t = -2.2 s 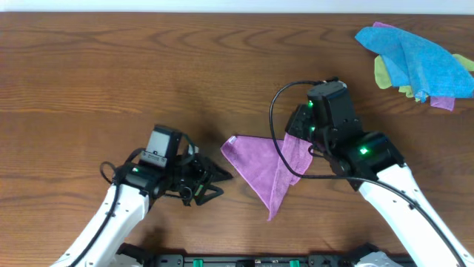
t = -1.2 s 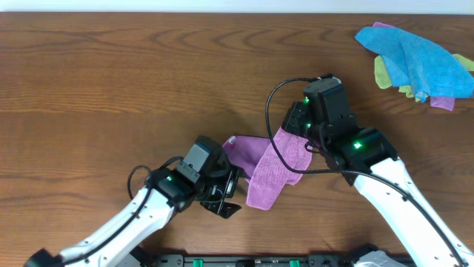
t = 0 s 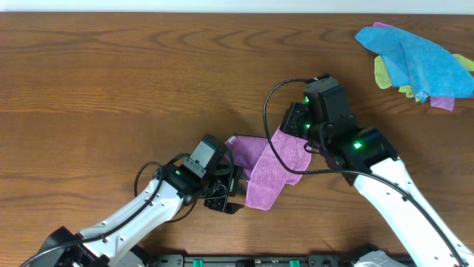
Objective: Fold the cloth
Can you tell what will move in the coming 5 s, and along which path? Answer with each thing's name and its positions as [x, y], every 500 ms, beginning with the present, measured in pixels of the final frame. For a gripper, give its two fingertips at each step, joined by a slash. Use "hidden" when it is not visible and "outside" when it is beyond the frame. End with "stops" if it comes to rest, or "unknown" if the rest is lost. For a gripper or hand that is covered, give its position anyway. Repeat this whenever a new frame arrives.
purple cloth: [270, 163] [270, 163] [270, 162] [270, 162] [269, 162] [269, 162] [269, 162] [269, 162] [268, 162] [258, 179] [266, 182]
robot's left gripper: [243, 205]/[248, 181] [249, 191]/[256, 176] [243, 193]/[254, 185] [237, 186]/[252, 183] [243, 185]/[253, 184] [247, 183]/[247, 183] [252, 191]/[253, 191] [253, 189]/[254, 189] [252, 174]/[253, 174] [234, 184]/[235, 184] [225, 183]/[226, 183]
robot's right gripper: [289, 113]/[289, 113] [288, 113]/[288, 113] [288, 113]/[288, 113] [287, 114]/[287, 114] [286, 113]/[286, 113] [286, 113]/[286, 113] [286, 113]/[286, 113] [287, 115]/[287, 115] [298, 148]/[298, 148] [294, 188]/[294, 188] [298, 186]/[298, 186]

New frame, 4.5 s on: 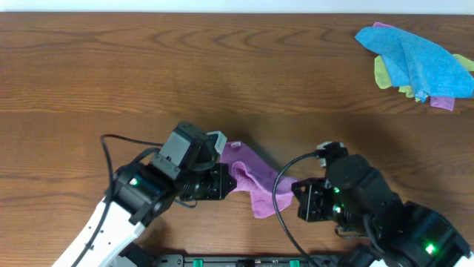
purple cloth: [258, 180] [266, 182] [251, 166] [243, 147] [239, 130] [238, 125] [237, 120] [235, 115] stops
robot's left gripper: [234, 185]/[234, 185] [224, 181]/[225, 181] [215, 168]/[216, 168] [200, 129]/[201, 129] [199, 101]/[200, 101] [193, 90]/[193, 89] [191, 91]/[192, 91] [166, 87]/[197, 86] [168, 107]/[199, 99] [187, 136]/[215, 117] [191, 168]/[211, 143]
robot's right gripper: [292, 189]/[292, 189] [297, 185]/[297, 185] [284, 150]/[284, 150] [277, 106]/[277, 106] [265, 80]/[265, 80] [263, 69]/[263, 69] [255, 62]/[255, 62] [244, 44]/[267, 41] [263, 69]/[291, 64] [294, 99]/[324, 108] [293, 117]/[318, 128]

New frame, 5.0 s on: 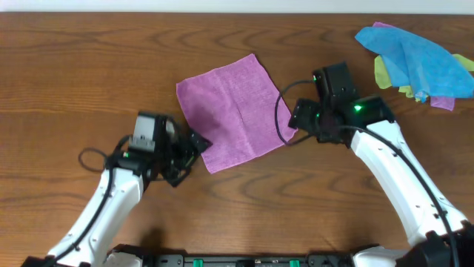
purple cloth: [235, 113] [235, 113] [235, 113] [235, 113] [235, 113] [235, 113] [235, 113] [235, 113] [235, 112] [236, 117] [246, 132]
robot's left gripper: [191, 170]/[210, 145] [200, 177]/[210, 148] [204, 182]/[215, 154] [200, 180]/[211, 152] [199, 179]/[210, 151] [199, 179]/[210, 151] [198, 179]/[209, 150] [208, 166]/[218, 139] [218, 167]/[221, 161] [220, 168]/[220, 167] [224, 182]/[225, 181]
robot's right gripper: [292, 119]/[317, 129] [292, 128]/[312, 140] [287, 127]/[305, 139] [287, 124]/[302, 135] [285, 124]/[300, 134] [286, 125]/[297, 133] [289, 131]/[289, 131] [289, 131]/[289, 131] [289, 131]/[289, 131] [288, 139]/[288, 139] [299, 154]/[299, 154]

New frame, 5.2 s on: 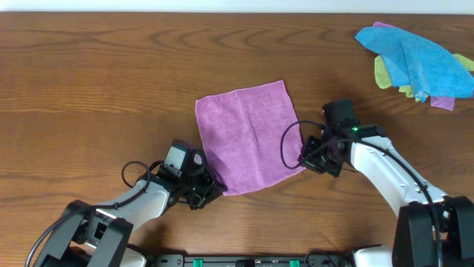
purple cloth: [250, 139] [254, 144] [257, 150] [258, 148] [256, 139] [255, 132] [255, 130] [254, 128] [254, 126] stops
robot's left gripper: [226, 190]/[226, 189] [218, 200]/[218, 199] [219, 199]/[219, 199] [213, 175]/[214, 175] [209, 166]/[209, 166] [208, 146]/[208, 145] [208, 129]/[209, 129] [206, 124]/[206, 123] [204, 119]/[205, 119] [205, 113]/[206, 113] [204, 109]/[204, 109]
robot's right gripper: [303, 164]/[303, 164] [308, 184]/[308, 184] [306, 187]/[306, 187] [305, 173]/[305, 173] [304, 161]/[304, 161] [304, 147]/[304, 147] [304, 135]/[304, 135] [300, 121]/[300, 121] [298, 118]/[298, 118] [299, 114]/[299, 114] [296, 111]/[296, 111]

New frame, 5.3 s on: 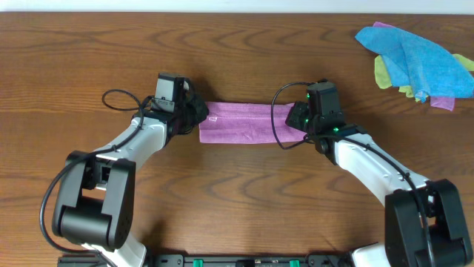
robot's left gripper: [205, 109]/[205, 108] [205, 107]/[206, 106] [205, 106]/[206, 106] [199, 105]/[201, 104] [185, 111]/[208, 96] [165, 110]/[189, 92] [165, 123]/[191, 105] [170, 128]/[195, 110] [173, 128]/[198, 110] stops
robot's right gripper: [297, 110]/[297, 110] [297, 114]/[297, 114] [298, 113]/[298, 113] [306, 111]/[312, 113] [309, 107]/[321, 113] [317, 123]/[329, 132] [305, 125]/[315, 135] [297, 124]/[308, 136] [295, 125]/[305, 136] [293, 127]/[302, 137] [299, 128]/[299, 128]

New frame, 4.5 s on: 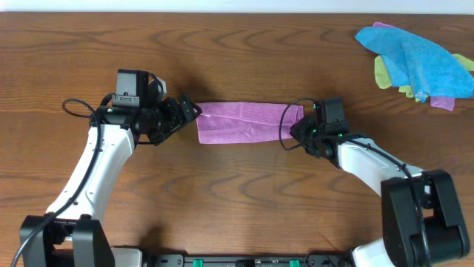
purple cloth: [250, 122] [252, 122] [250, 122] [250, 123] [249, 124] [247, 123] [243, 121] [239, 119] [233, 119] [229, 119] [228, 119]
robot's left gripper: [175, 128]/[200, 111] [175, 128]/[200, 111] [175, 128]/[200, 111] [173, 131]/[198, 114] [193, 132]/[199, 128] [209, 122]/[210, 122] [210, 134]/[211, 134] [211, 133]/[211, 133] [211, 134]/[211, 134] [211, 135]/[212, 135] [196, 126]/[197, 125]
robot's right gripper: [293, 127]/[302, 137] [299, 128]/[299, 128] [295, 129]/[295, 129] [296, 126]/[296, 126] [290, 127]/[290, 127] [289, 123]/[289, 123] [287, 117]/[287, 117] [269, 108]/[269, 108] [252, 109]/[252, 109] [242, 112]/[242, 112] [240, 110]/[240, 110]

